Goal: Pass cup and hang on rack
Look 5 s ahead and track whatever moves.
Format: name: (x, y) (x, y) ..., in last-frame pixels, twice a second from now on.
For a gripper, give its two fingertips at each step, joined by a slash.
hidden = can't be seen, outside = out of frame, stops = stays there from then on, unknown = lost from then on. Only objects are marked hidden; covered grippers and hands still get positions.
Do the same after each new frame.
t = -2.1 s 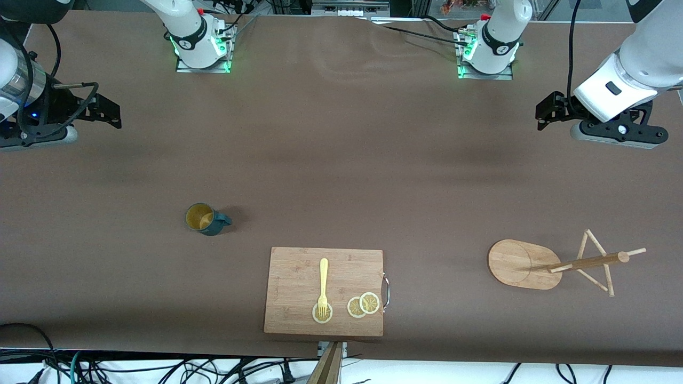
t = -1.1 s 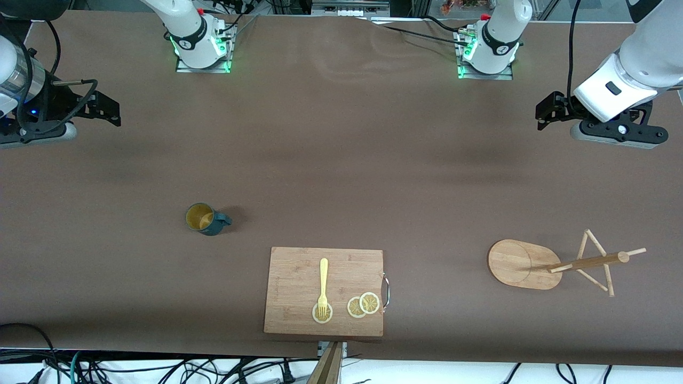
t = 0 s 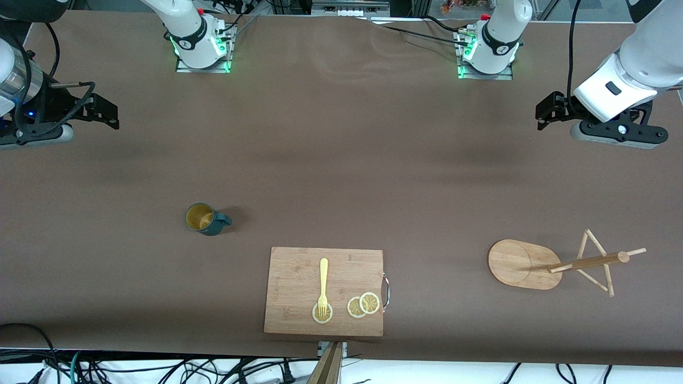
teal mug with yellow interior: (206, 220) (206, 220) (206, 220) (206, 220) (206, 220) (206, 220) (207, 220) (232, 220) (292, 206) (358, 178) (385, 165)
robot's right gripper: (72, 130)/(115, 125) (73, 139)/(115, 134) (100, 159)/(138, 154) (150, 190)/(181, 187) (161, 211)/(190, 208) (174, 220)/(197, 219) (189, 220)/(191, 220) (206, 223)/(208, 223) (272, 210)/(273, 209) (346, 174)/(347, 174) (379, 157)/(380, 157)

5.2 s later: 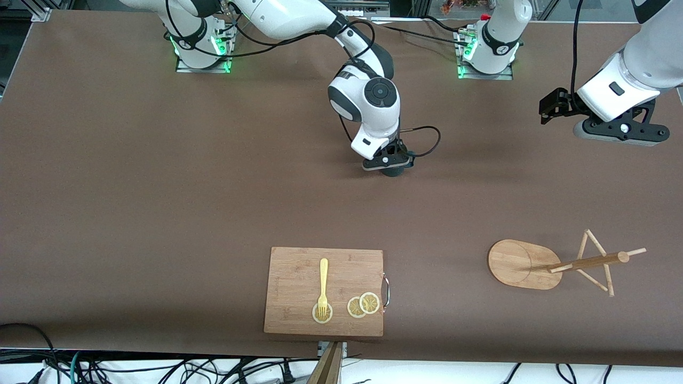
teal mug with yellow interior: (394, 160) (394, 162) (395, 163) (395, 163) (395, 163) (395, 163) (393, 164) (391, 169) (427, 175) (481, 175) (535, 178)
robot's left gripper: (544, 120)/(588, 125) (541, 108)/(582, 119) (523, 116)/(542, 144) (499, 134)/(502, 167) (449, 152)/(452, 181) (409, 155)/(415, 182) (398, 159)/(401, 174) (399, 166)/(400, 172) (428, 170)/(429, 177) (491, 168)/(493, 175) (546, 163)/(547, 169)
robot's right gripper: (380, 159)/(381, 159) (376, 164)/(385, 163) (360, 164)/(381, 163) (236, 180)/(273, 183) (119, 141)/(156, 144) (77, 120)/(116, 121) (69, 106)/(109, 106) (77, 105)/(117, 104) (66, 109)/(106, 109) (62, 116)/(103, 117) (59, 117)/(100, 118)

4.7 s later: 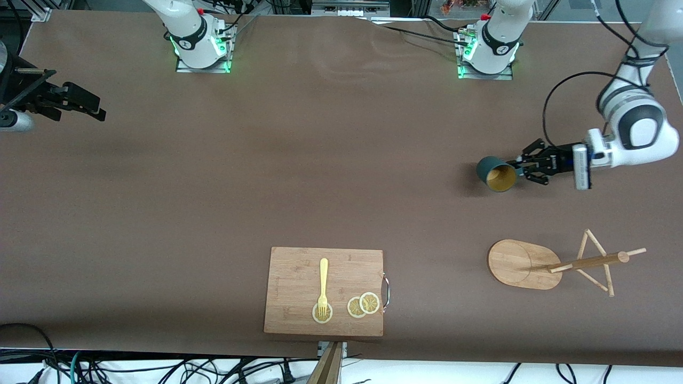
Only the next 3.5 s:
teal mug with yellow interior: (498, 174) (548, 181) (569, 199) (581, 219) (582, 233) (589, 235) (583, 238) (583, 238)
robot's left gripper: (507, 165)/(508, 171) (561, 169)/(561, 173) (580, 185)/(579, 184) (591, 205)/(591, 203) (594, 222)/(593, 218) (603, 224)/(602, 219) (608, 222)/(609, 207) (580, 204)/(611, 197)

